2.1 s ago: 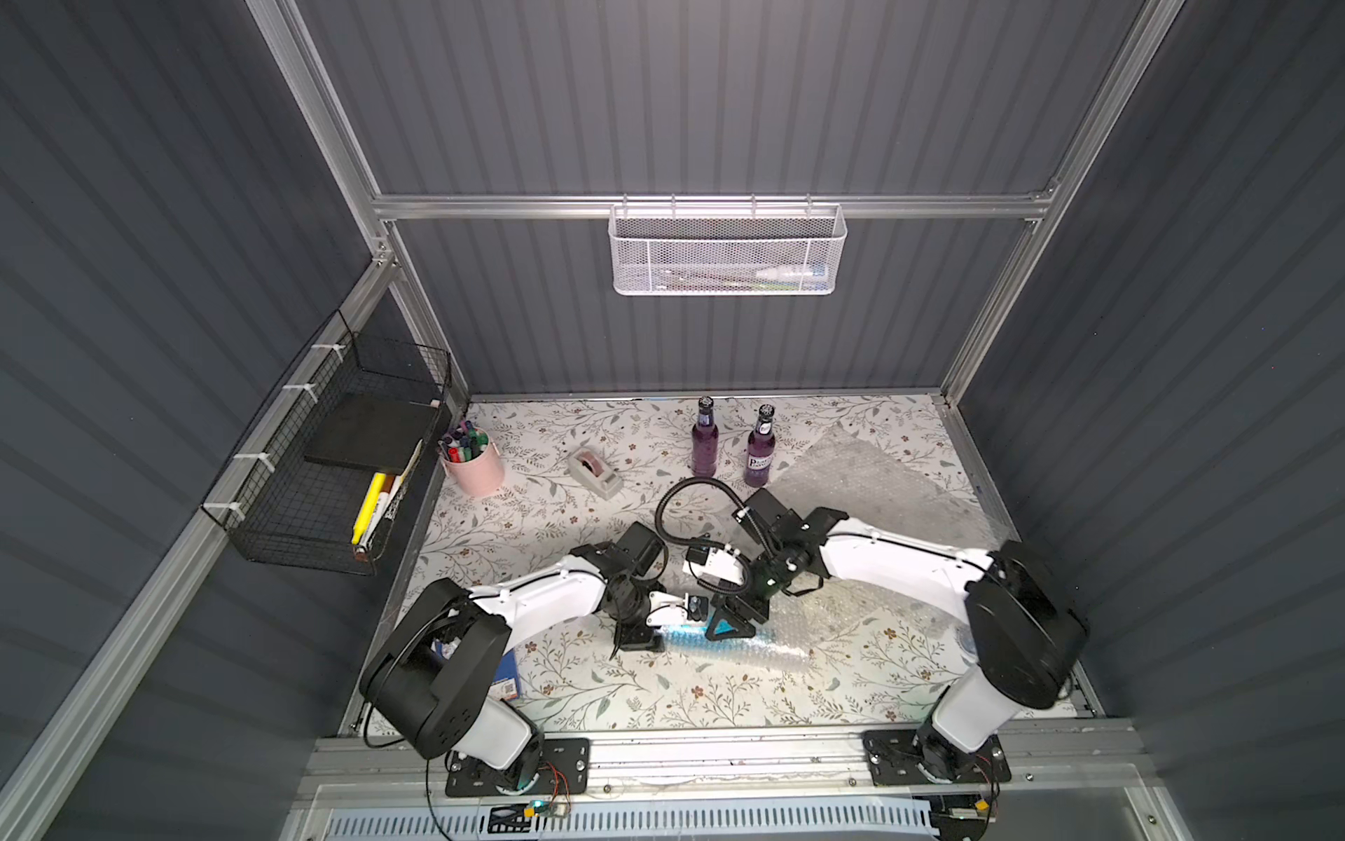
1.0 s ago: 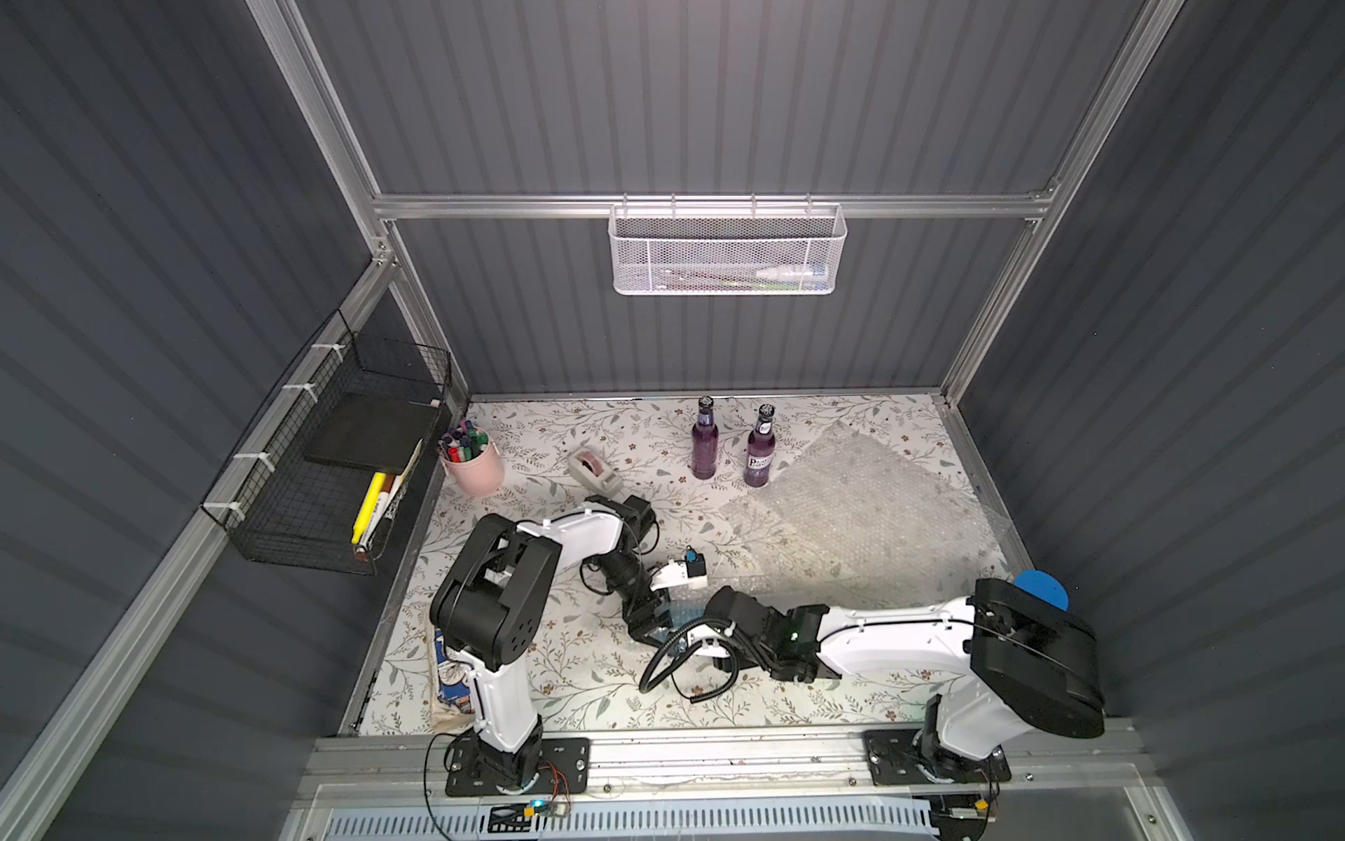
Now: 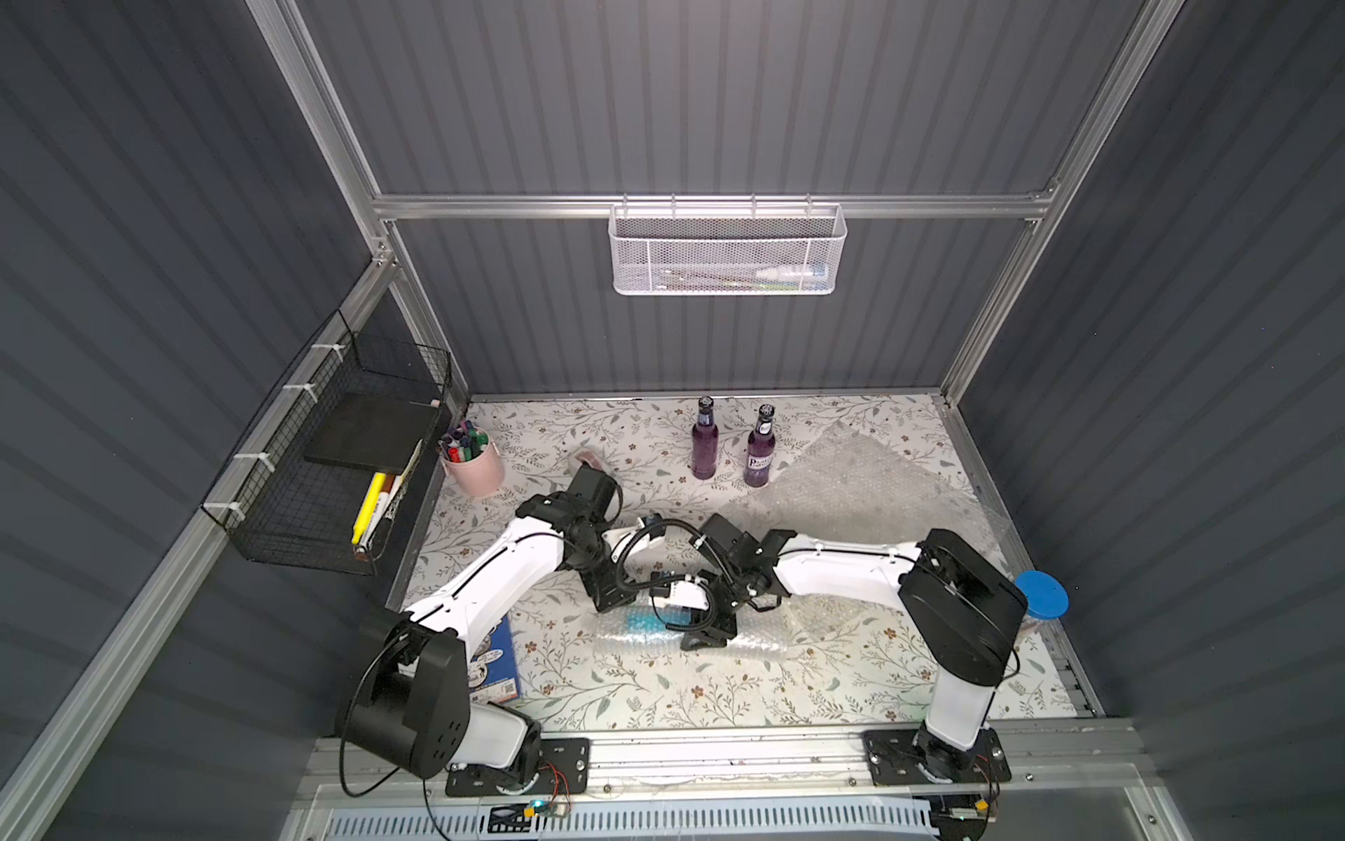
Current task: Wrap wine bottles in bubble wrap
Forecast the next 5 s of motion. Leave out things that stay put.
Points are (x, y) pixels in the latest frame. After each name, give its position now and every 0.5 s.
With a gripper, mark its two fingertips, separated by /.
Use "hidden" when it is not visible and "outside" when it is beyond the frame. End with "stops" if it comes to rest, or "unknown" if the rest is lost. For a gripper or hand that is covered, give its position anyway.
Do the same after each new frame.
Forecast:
grey tape dispenser: (595, 471) hidden hidden (603, 473) (623, 487) (649, 503) (674, 520) stops
left gripper: (616, 612)/(635, 599) (629, 579)/(642, 559) (634, 485)/(634, 465) (613, 468)/(619, 452) (626, 481)/(638, 469) (649, 495)/(665, 487) (672, 510)/(692, 505) (698, 511)/(708, 498) (668, 521)/(670, 507) (683, 532)/(685, 524) (685, 530)/(689, 522)
right gripper: (683, 645)/(717, 643) (687, 644)/(725, 646) (698, 605)/(743, 619) (705, 590)/(751, 609) (711, 586)/(756, 607) (716, 584)/(760, 605) (722, 581)/(764, 604) (725, 559)/(765, 584) (704, 532)/(725, 547) (691, 513)/(710, 526) (690, 513)/(707, 526)

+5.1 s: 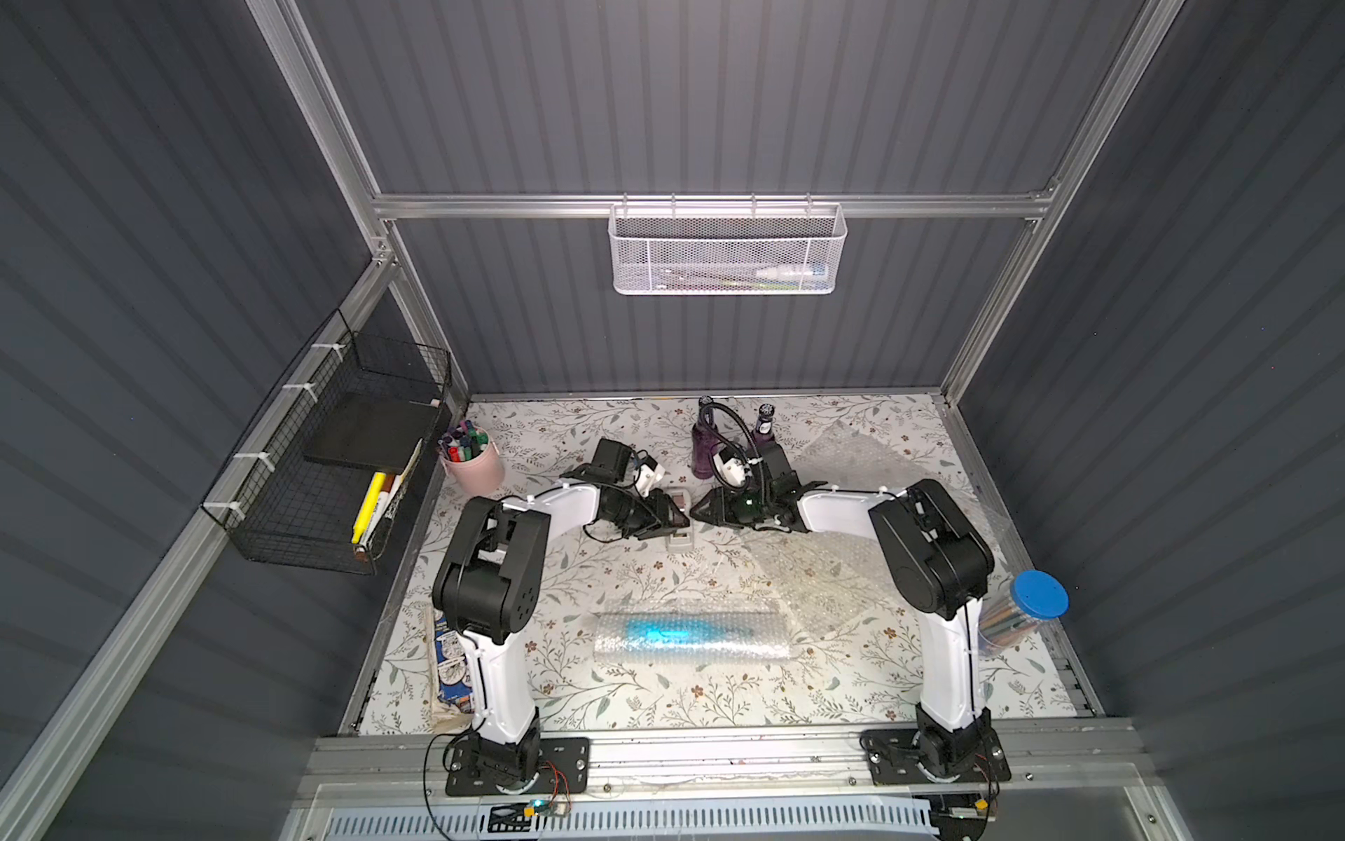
left gripper: (685, 530)/(689, 521) (683, 530)/(686, 522) (681, 530)/(684, 523) (681, 530)/(683, 524) (681, 544)/(684, 537) (679, 563)/(683, 557) (675, 572)/(679, 566) (663, 562)/(667, 556) (647, 551)/(651, 544) (643, 550)/(646, 543) (638, 549)/(640, 543)
right gripper: (689, 513)/(706, 526) (688, 516)/(701, 527) (687, 519)/(697, 528) (687, 521)/(691, 528) (685, 521)/(689, 528) (685, 521)/(689, 528) (688, 520)/(696, 529) (693, 542)/(719, 553) (695, 590)/(737, 595) (692, 615)/(735, 612) (690, 640)/(734, 629)

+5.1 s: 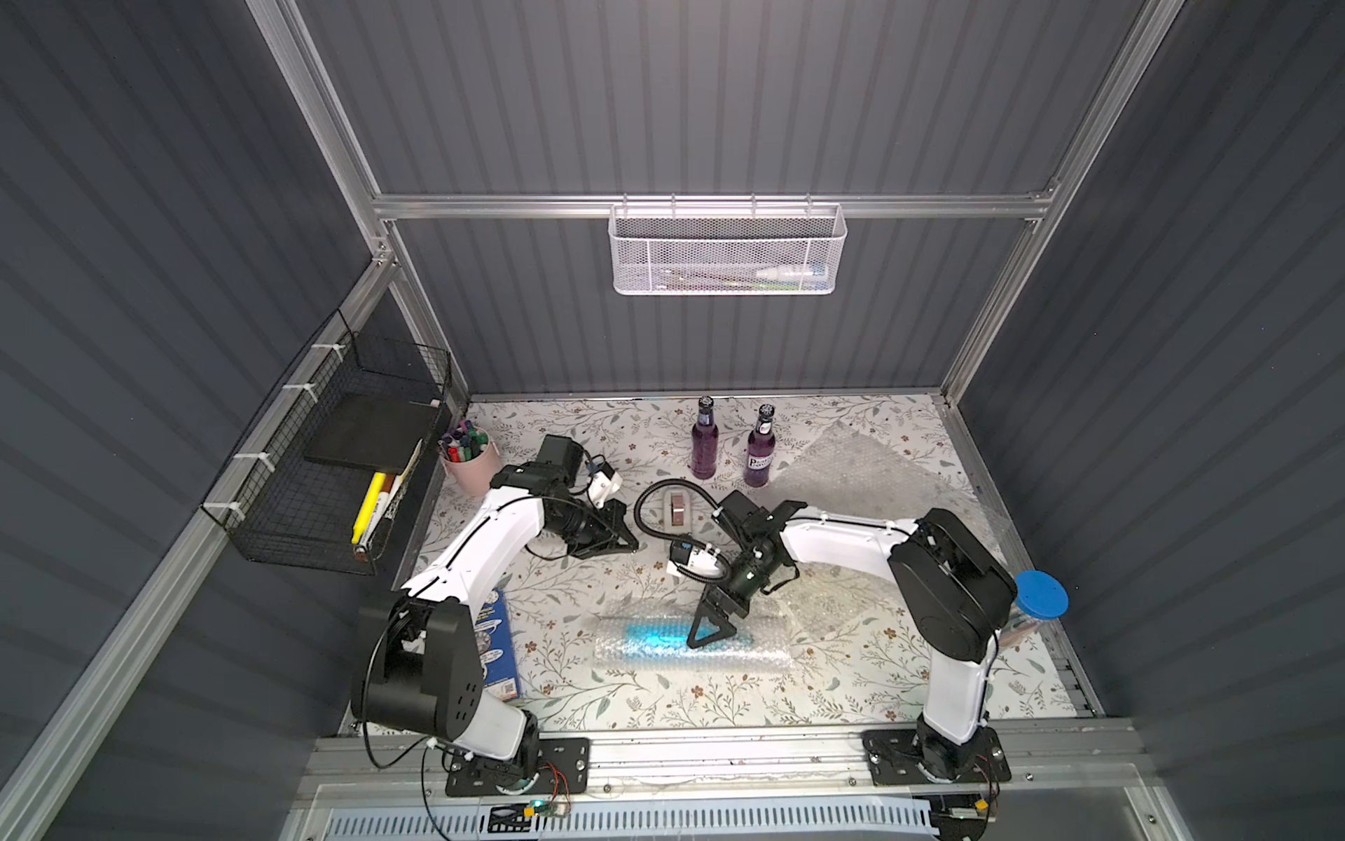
left gripper: (637, 549)/(639, 542) (637, 553)/(639, 547) (633, 553)/(635, 547) (633, 557)/(635, 551) (632, 560)/(635, 554) (631, 564)/(635, 557) (633, 567)/(636, 561) (640, 572)/(643, 566) (659, 588)/(663, 582) (681, 614)/(685, 608) (685, 631)/(689, 626)
right gripper: (689, 645)/(733, 633) (687, 643)/(733, 635) (683, 624)/(725, 616) (683, 633)/(727, 618) (684, 643)/(728, 626) (687, 658)/(731, 646) (691, 667)/(733, 662) (696, 669)/(732, 672) (695, 672)/(725, 677) (692, 677)/(717, 685) (691, 677)/(716, 688)

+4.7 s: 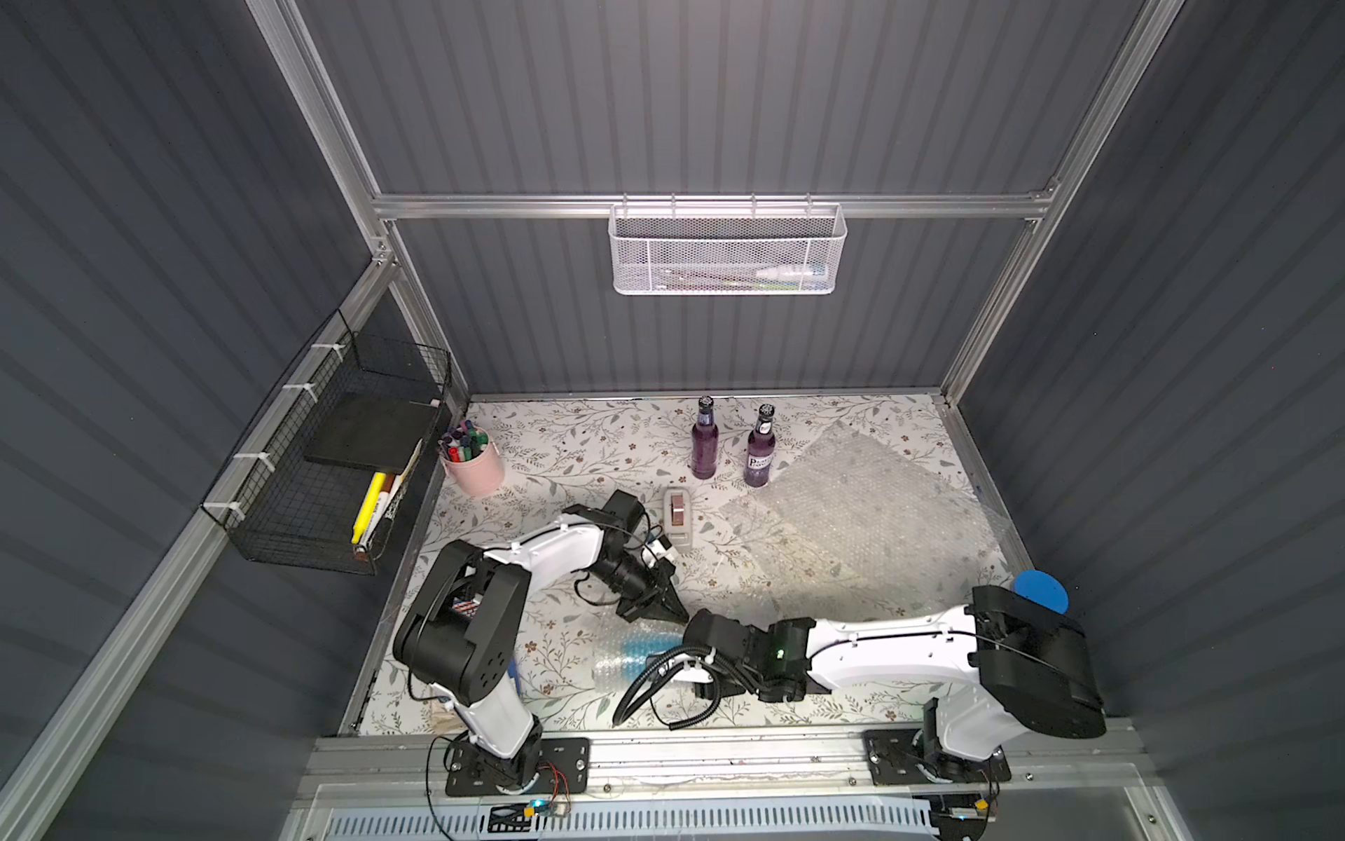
left gripper: (685, 622)/(689, 618) (685, 637)/(689, 631) (683, 643)/(687, 637) (676, 649)/(685, 641) (666, 651)/(681, 640) (673, 653)/(684, 644) (681, 654)/(687, 648) (681, 654)/(687, 648) (678, 655)/(686, 648) (672, 658)/(683, 648) (666, 660)/(681, 648)
right gripper: (689, 677)/(714, 688) (691, 677)/(717, 688) (691, 677)/(717, 688) (692, 672)/(719, 687) (693, 662)/(723, 686) (692, 642)/(733, 667) (684, 627)/(731, 643) (679, 625)/(718, 631) (679, 629)/(709, 632) (679, 635)/(705, 637) (679, 641)/(702, 641)

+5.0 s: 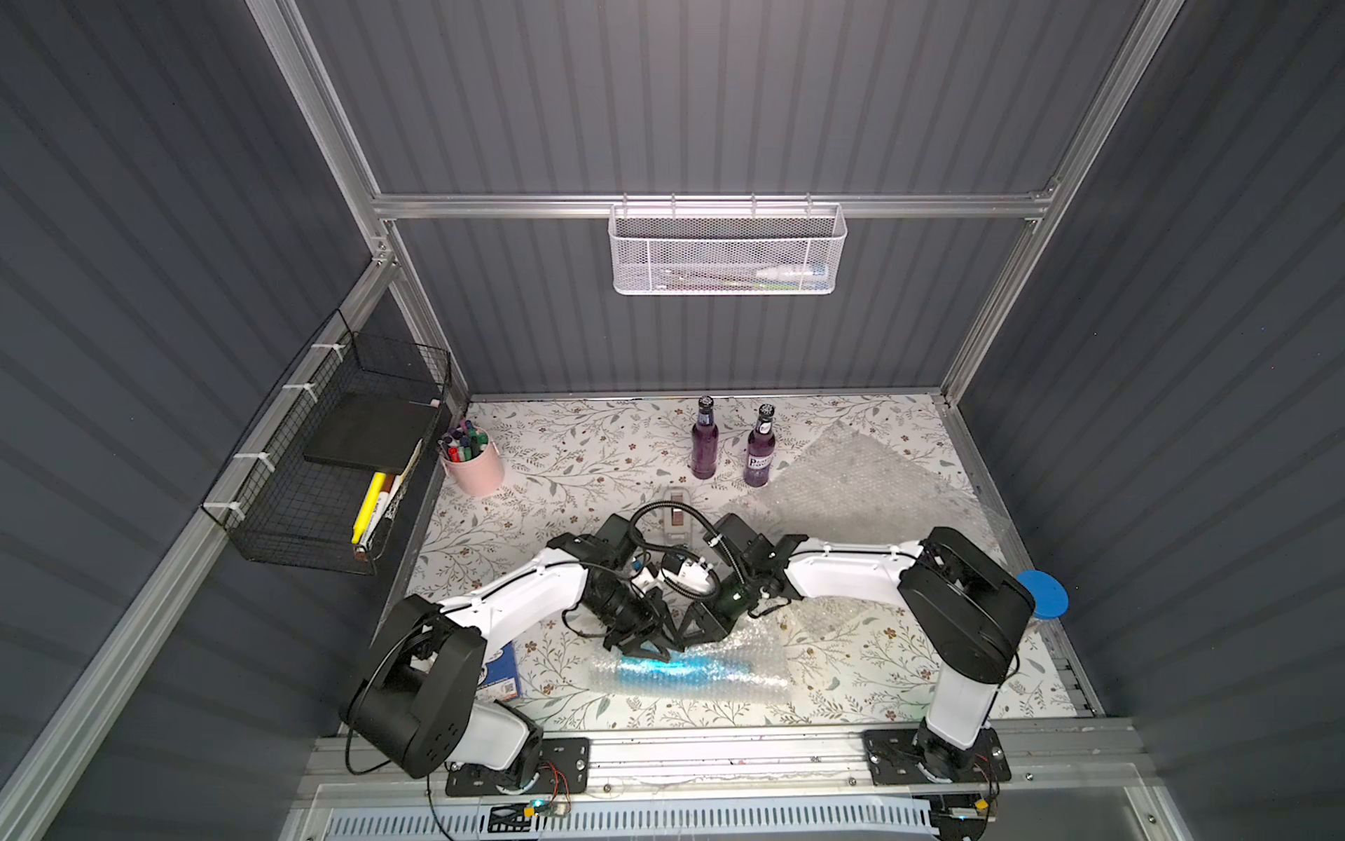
blue bottle in bubble wrap: (689, 673) (689, 673) (692, 679) (699, 681) (700, 683) (700, 683) (696, 680) (696, 679) (680, 644) (645, 583) (600, 557)
left gripper: (666, 660)/(681, 648) (668, 647)/(681, 637) (675, 659)/(682, 652) (673, 678)/(680, 672) (672, 688)/(677, 682) (669, 690)/(675, 682) (645, 676)/(661, 664) (615, 620)/(635, 607) (589, 557)/(603, 538) (573, 542)/(576, 512) (568, 545)/(568, 515)
right gripper: (679, 641)/(702, 641) (679, 643)/(702, 643) (679, 645)/(702, 645) (677, 647)/(702, 645) (673, 649)/(704, 647) (679, 658)/(724, 656) (679, 682)/(726, 678) (679, 686)/(713, 689) (661, 651)/(686, 660) (625, 580)/(647, 590) (588, 544)/(610, 554)

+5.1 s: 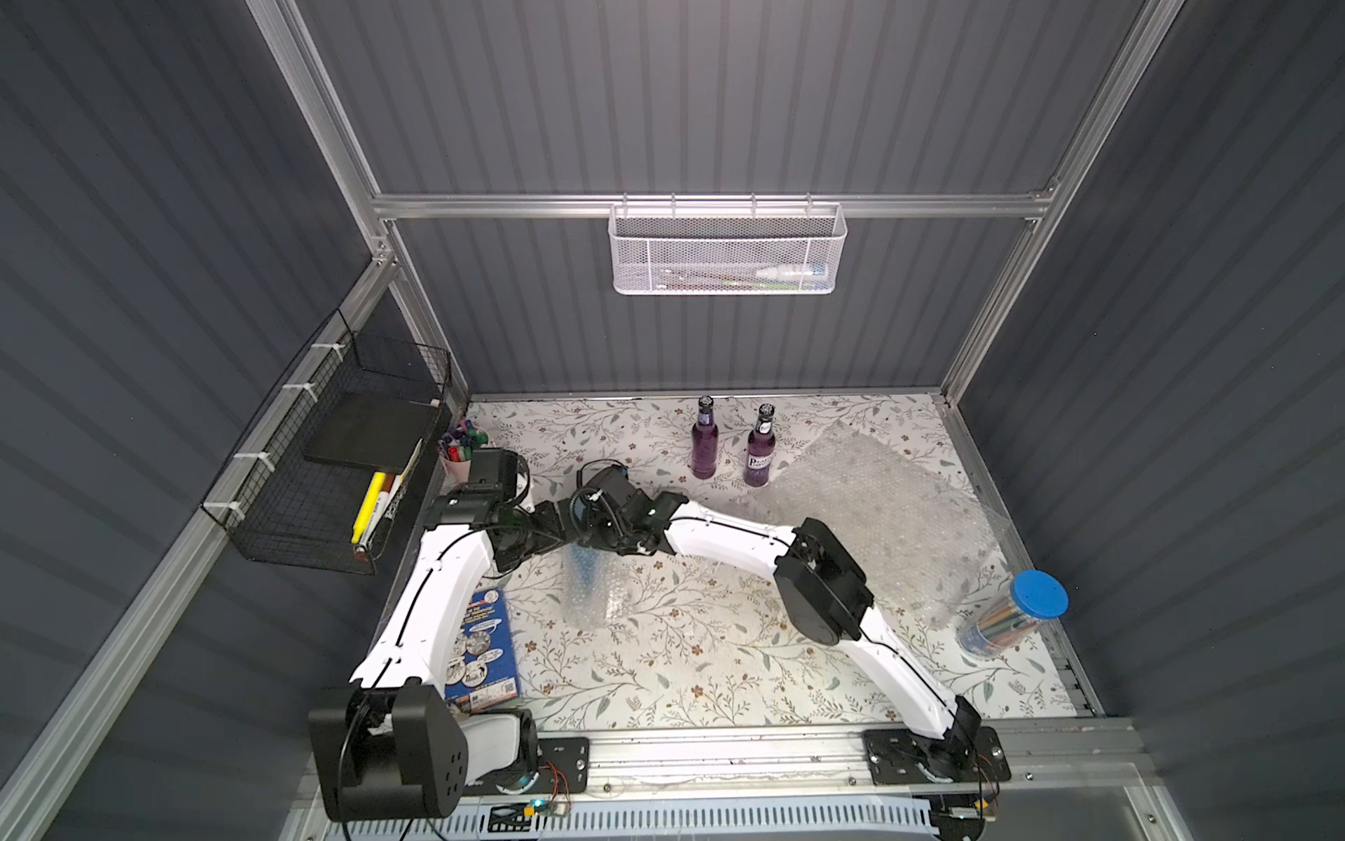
clear bubble wrap sheet: (860, 526) (860, 526) (860, 526) (860, 526) (862, 527) (869, 541) (855, 574) (805, 623) (771, 629) (754, 618) (759, 622)
left gripper: (567, 545)/(567, 515) (591, 547)/(582, 524) (627, 541)/(605, 513) (664, 545)/(639, 516) (681, 549)/(656, 518) (679, 551)/(654, 519) (670, 551)/(645, 517) (652, 546)/(626, 514) (656, 553)/(628, 519) stops
right gripper: (580, 538)/(603, 549) (572, 515)/(593, 521) (692, 517)/(703, 534) (793, 512)/(801, 535) (797, 524)/(811, 538) (801, 527)/(809, 533) (761, 542)/(769, 551) (706, 556)/(714, 562) (687, 545)/(696, 553) stops

